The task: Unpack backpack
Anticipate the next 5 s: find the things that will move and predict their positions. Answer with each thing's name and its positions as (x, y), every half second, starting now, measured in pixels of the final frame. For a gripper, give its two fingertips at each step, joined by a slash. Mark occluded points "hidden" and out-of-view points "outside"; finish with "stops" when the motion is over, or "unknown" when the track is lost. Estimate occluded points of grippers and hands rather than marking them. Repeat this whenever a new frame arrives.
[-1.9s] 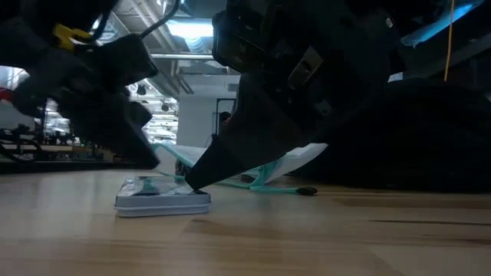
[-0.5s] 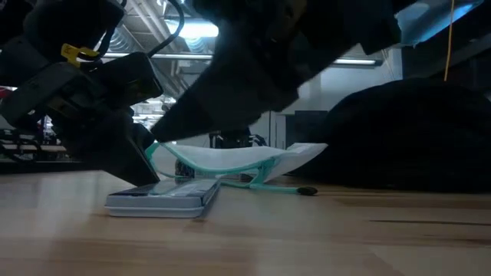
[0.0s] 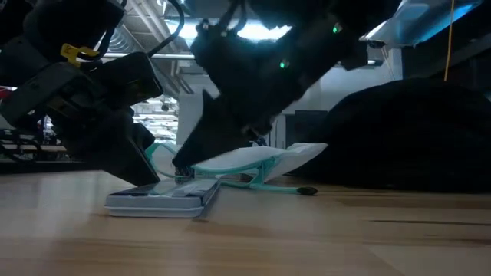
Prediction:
flat metal pencil tin: (166, 197) (157, 212) (238, 234) (376, 228) (467, 207) (477, 195) stops
robot's right gripper: (176, 154)/(176, 154) (177, 176)/(177, 176) (217, 190)/(217, 190) (323, 202)/(323, 202) (458, 178)/(458, 178) outside (335, 51)/(335, 51) (232, 137)/(233, 133) (258, 161)/(260, 151) (252, 163)/(259, 157) (255, 187)/(259, 182)

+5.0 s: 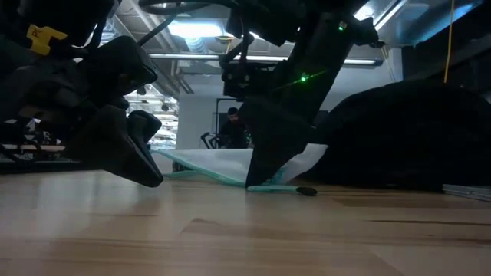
white mesh pouch with teal zipper: (234, 166) (229, 166) (222, 166) (221, 166) (221, 166) (222, 164) (224, 160) (226, 157) (237, 149) (247, 141) (244, 141)
translucent plastic packet: hidden hidden (244, 176) (244, 176) (244, 176) (247, 175) (252, 174) (257, 172) (276, 172) (295, 172) (287, 171)
round patterned tin: (185, 168) (179, 168) (171, 167) (171, 167) (171, 167) (171, 167) (172, 167) (173, 167) (188, 169) (203, 170) (201, 170)
flat white printed box: (209, 174) (207, 174) (204, 174) (204, 174) (204, 174) (208, 174) (214, 175) (220, 176) (245, 178) (269, 180) (269, 180)
robot's left gripper: (158, 184)/(158, 184) (161, 182)/(161, 182) (175, 150)/(175, 150) (173, 152)/(168, 163) (187, 144)/(180, 172) (201, 153)/(200, 164) (229, 132)/(229, 132) (229, 133)/(229, 133) (242, 93)/(242, 93) (248, 81)/(248, 81) (250, 84)/(250, 84)
robot's right gripper: (255, 187)/(259, 182) (261, 181)/(261, 181) (327, 191)/(327, 191) (317, 187)/(317, 187) (313, 185)/(312, 184) (213, 116)/(214, 117) (191, 133)/(192, 133) (285, 168)/(285, 167) (325, 152)/(325, 152) (312, 157)/(312, 157) (296, 146)/(299, 149)

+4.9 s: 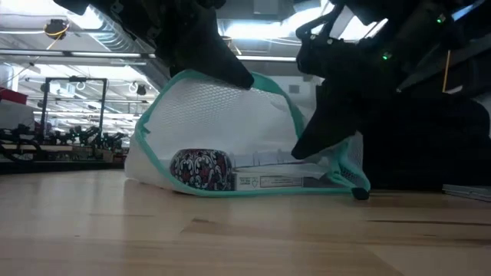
translucent plastic packet: (285, 170) (294, 174) (291, 166) (285, 155) (296, 127) (393, 83) (472, 109) (483, 131) (480, 168) (477, 197) (477, 197)
round patterned tin: (201, 170) (202, 170) (193, 170) (183, 171) (174, 171) (173, 171) (170, 170) stops
flat white printed box: (269, 180) (269, 180) (263, 180) (256, 180) (250, 180) (249, 180) (247, 180) stops
robot's left gripper: (250, 83)/(250, 83) (250, 86)/(250, 86) (248, 88)/(248, 88) (247, 90)/(247, 90) (246, 92)/(246, 92) (242, 96)/(242, 96) (242, 96)/(242, 96) (242, 96)/(242, 96) (243, 95)/(243, 95) (244, 97)/(244, 97) (241, 104)/(241, 104)
robot's right gripper: (294, 146)/(297, 148) (311, 160)/(312, 159) (321, 187)/(319, 183) (322, 178)/(321, 178) (291, 116)/(291, 117) outside outside outside (447, 3)/(428, 53) (205, 86)/(216, 106) (146, 110)/(178, 114)

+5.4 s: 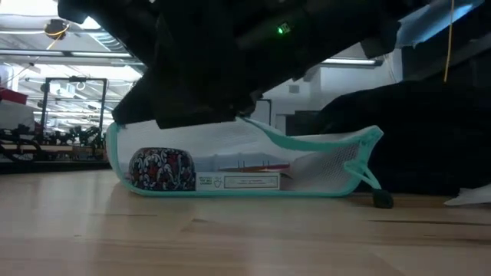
white mesh pouch with teal zipper: (236, 150) (232, 151) (227, 153) (224, 153) (221, 154) (221, 154) (221, 154) (219, 155) (222, 154) (225, 152) (226, 152)
round patterned tin: (162, 170) (157, 170) (153, 169) (152, 169) (150, 169) (149, 169) (149, 169) (146, 168) (146, 161) (167, 163) (177, 168)
flat white printed box: (239, 179) (233, 179) (229, 179) (226, 179) stops
robot's left gripper: (239, 107)/(239, 107) (232, 115)/(232, 115) (227, 119)/(227, 119) (228, 118)/(228, 118) (226, 120)/(226, 120) (225, 121)/(225, 121) (223, 123)/(223, 123) (220, 126)/(220, 126) (224, 121)/(224, 121) stops
robot's right gripper: (120, 115)/(159, 122) (136, 145)/(170, 143) (110, 158)/(148, 156) (123, 146)/(159, 135) (120, 151)/(155, 143) (125, 157)/(159, 148) (128, 152)/(160, 141) (130, 168)/(160, 157) (139, 165)/(165, 154) (195, 208)/(207, 193) (203, 198)/(215, 186)

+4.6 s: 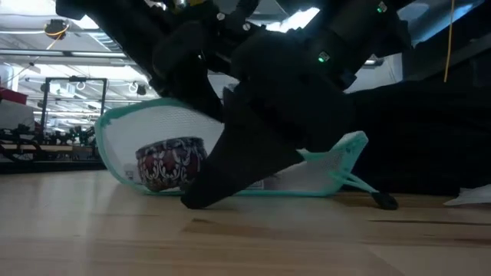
white mesh pouch with teal zipper: (226, 152) (226, 152) (224, 153) (223, 153) (219, 154) (215, 154) (215, 154) (223, 153) stops
round patterned tin: (173, 164) (178, 169) (183, 169) (185, 169) (181, 168) (174, 167) (171, 165) (213, 166) (347, 164) (468, 102) hidden
robot's left gripper: (227, 118)/(227, 118) (226, 120)/(226, 120) (225, 122)/(225, 122) (225, 122)/(225, 122) (219, 128)/(219, 128) (220, 128)/(220, 128) (220, 128)/(220, 128) (226, 120)/(226, 120) stops
robot's right gripper: (202, 211)/(212, 196) (202, 198)/(216, 187) (198, 185)/(221, 175) (176, 145)/(205, 146) (141, 148)/(179, 157) (151, 158)/(183, 162) (149, 157)/(177, 165) (196, 126)/(203, 160) (350, 130)/(324, 153) outside/(470, 86) outside

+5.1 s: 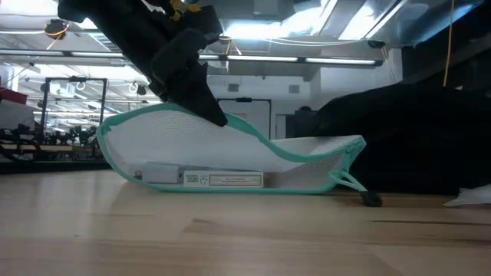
robot's right gripper: outside outside outside outside (463, 54)/(465, 91) (265, 14)/(268, 59) (166, 106)/(171, 109) (187, 138)/(189, 138) (222, 146)/(222, 146) (218, 163)/(219, 163) (206, 171)/(206, 171)

